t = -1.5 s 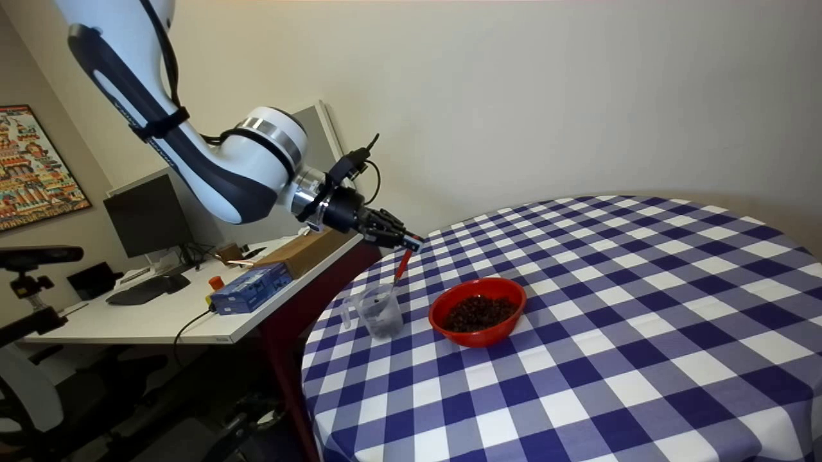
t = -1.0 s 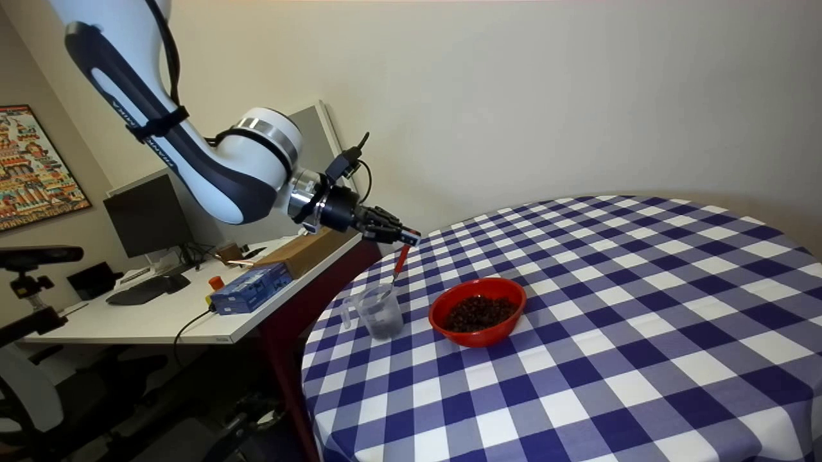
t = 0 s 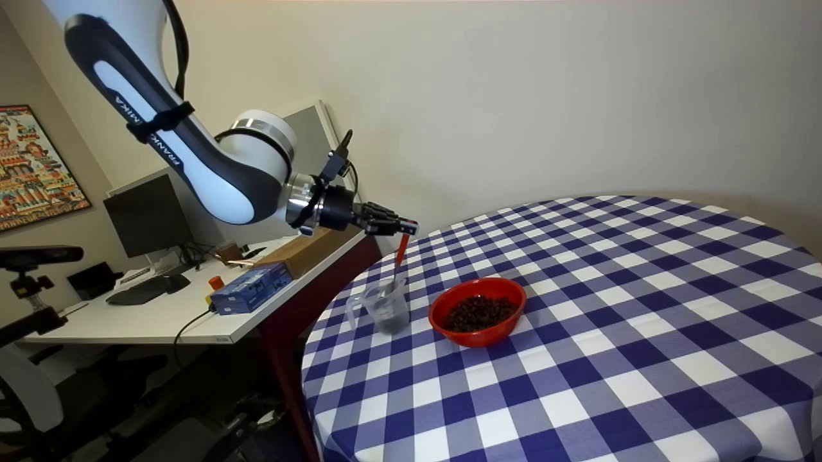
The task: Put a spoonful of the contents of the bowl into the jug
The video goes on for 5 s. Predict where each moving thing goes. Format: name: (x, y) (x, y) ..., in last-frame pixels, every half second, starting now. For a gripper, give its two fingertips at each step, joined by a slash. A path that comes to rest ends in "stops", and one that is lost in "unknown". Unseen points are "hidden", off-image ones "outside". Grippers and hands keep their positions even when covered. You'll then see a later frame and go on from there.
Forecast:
spoon with red handle: (398, 263) (395, 260) (392, 257) (393, 248) (394, 239) (408, 208) (443, 176) (479, 172) (498, 190) (508, 216) (510, 239)
gripper: (416, 227)/(418, 231) (413, 225)/(415, 228) (410, 219)/(412, 222) (407, 208)/(409, 211) (407, 199)/(409, 202) (418, 165)/(421, 168) (457, 130)/(460, 134) (504, 119)/(504, 125) (524, 144)/(522, 151) (534, 172)/(532, 180) (540, 201)/(536, 209)

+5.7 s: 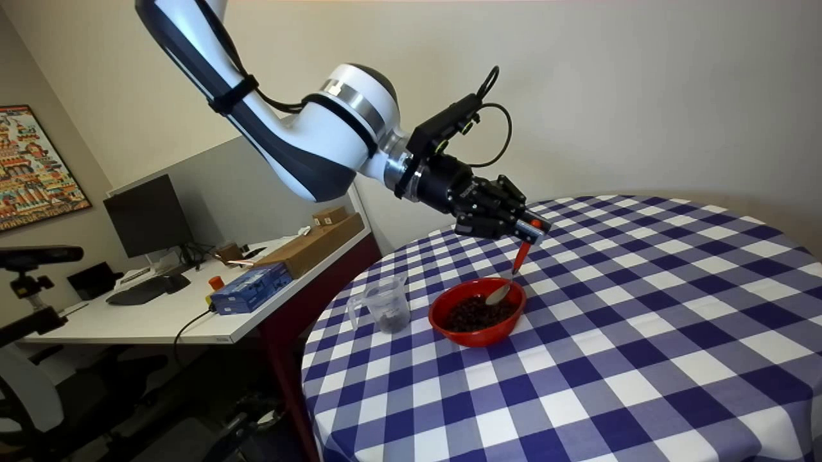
spoon with red handle: (515, 267) (519, 283) (523, 291) (523, 297) stops
gripper: (549, 232)/(543, 240) (554, 251)/(548, 259) (560, 259)/(554, 267) (562, 269)/(556, 277) (559, 283)/(553, 290) (560, 282)/(541, 306) (549, 272)/(521, 305) (508, 251)/(477, 281) (472, 185)/(434, 214) (422, 132)/(376, 159) (401, 51)/(350, 82)

